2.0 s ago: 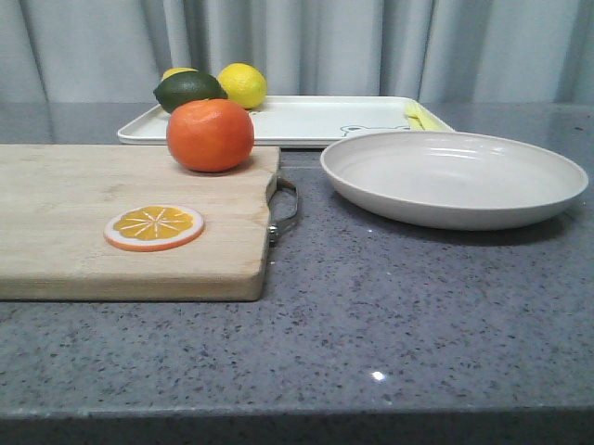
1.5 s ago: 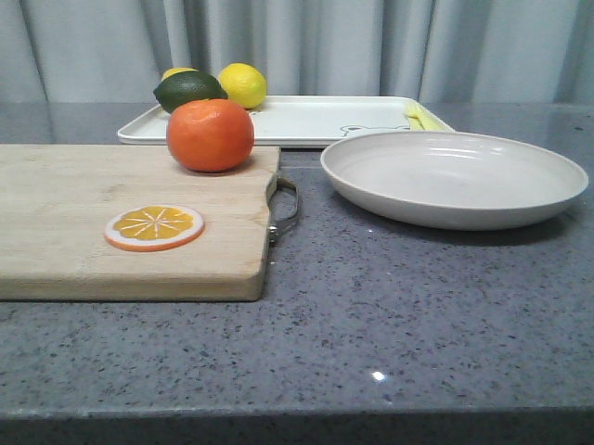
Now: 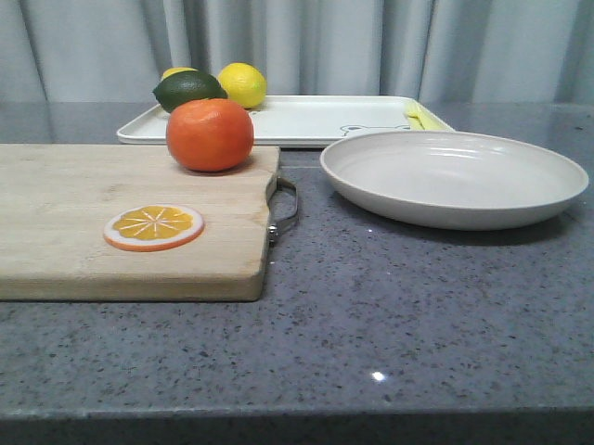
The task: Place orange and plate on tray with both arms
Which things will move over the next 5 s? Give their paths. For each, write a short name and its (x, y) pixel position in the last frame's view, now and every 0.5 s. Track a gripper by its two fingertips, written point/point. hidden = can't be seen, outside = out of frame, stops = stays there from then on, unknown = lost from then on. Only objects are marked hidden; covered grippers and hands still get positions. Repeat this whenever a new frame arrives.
whole orange: (211, 135) (211, 135) (211, 135) (211, 135) (212, 135) (213, 135) (215, 135) (231, 117) (310, 92) (400, 118) (443, 153)
robot's left gripper: outside outside outside outside (166, 54)/(216, 51) (194, 105)/(241, 105) (201, 135)/(247, 137) (210, 131)/(250, 130) (286, 55)/(329, 48) (422, 113)/(474, 114) (436, 144)/(486, 151)

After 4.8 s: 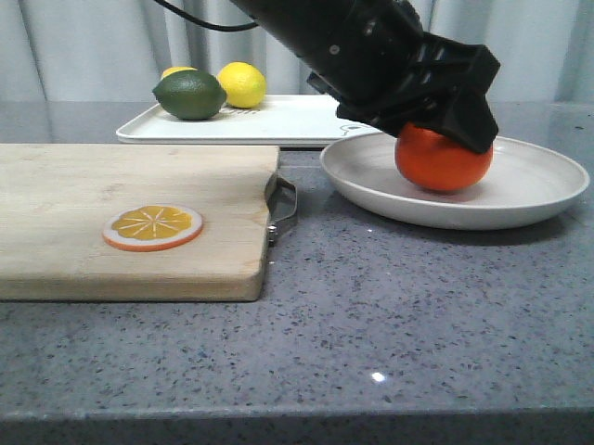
robot's left gripper: (437, 140)/(488, 146) (437, 141)/(489, 146) (433, 144)/(496, 151) (420, 66)/(494, 72) outside outside outside stops
robot's right gripper: outside outside outside outside outside outside outside (555, 107)/outside (539, 159)/outside (538, 180)/outside (558, 190)/(572, 195)

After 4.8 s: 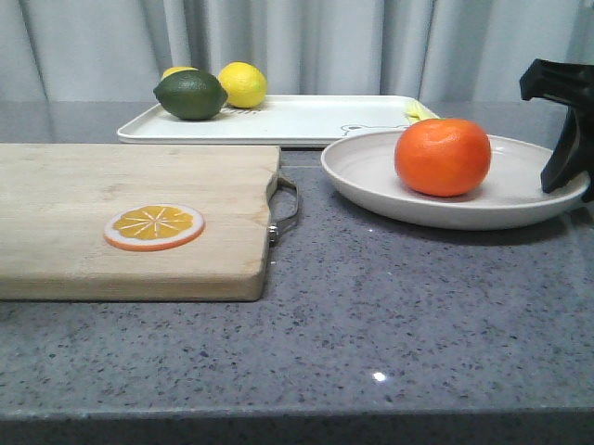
whole orange: (442, 158) (432, 149) (390, 14) (328, 49) (316, 91) (315, 99) stops
round white plate: (455, 179) (446, 169) (398, 33) (331, 63) (319, 103) (318, 109) (317, 110) stops
robot's right gripper: (551, 188)/(585, 198) (551, 161)/(556, 163) (489, 27)/(494, 29) (401, 74)/(404, 76) (383, 112)/(386, 114) (380, 123)/(383, 125) (376, 114)/(387, 120) (378, 15)/(410, 32) outside outside outside

